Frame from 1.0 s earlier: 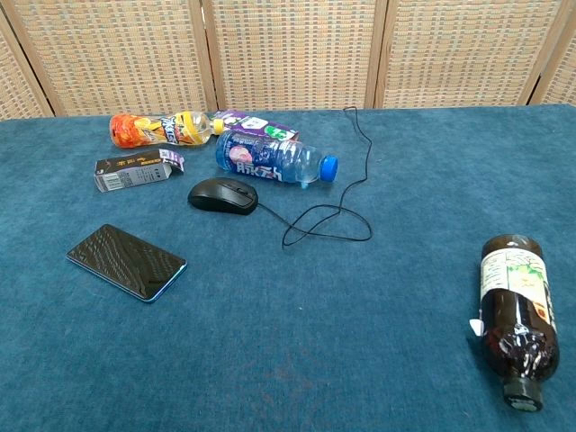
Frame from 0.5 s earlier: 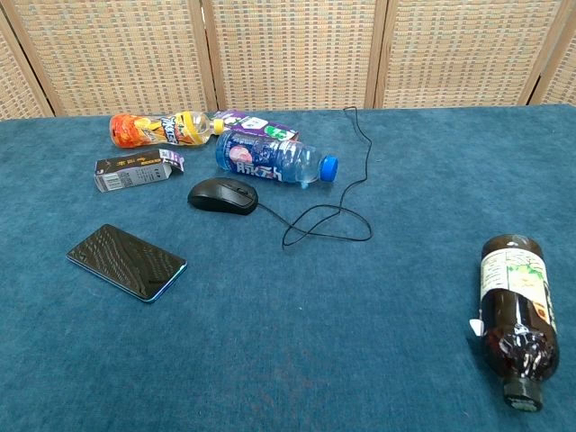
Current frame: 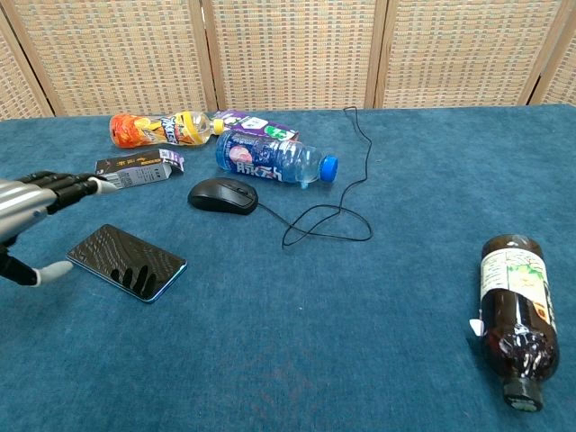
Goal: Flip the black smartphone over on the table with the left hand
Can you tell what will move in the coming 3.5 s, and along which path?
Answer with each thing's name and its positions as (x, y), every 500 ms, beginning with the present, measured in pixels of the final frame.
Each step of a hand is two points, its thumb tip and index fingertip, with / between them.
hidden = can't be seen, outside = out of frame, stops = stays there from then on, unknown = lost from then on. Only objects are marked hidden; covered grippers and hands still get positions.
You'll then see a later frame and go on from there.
black smartphone with light blue back: (127, 262) (127, 262) (127, 262) (127, 263) (125, 255) (146, 243) (168, 237) (168, 237)
left robot hand: (72, 265)/(117, 188) (88, 287)/(133, 216) (103, 288)/(146, 222) (109, 286)/(147, 240) (110, 256)/(136, 252) (136, 243)/(175, 208) (133, 231)/(179, 157) (30, 199)/(70, 92)

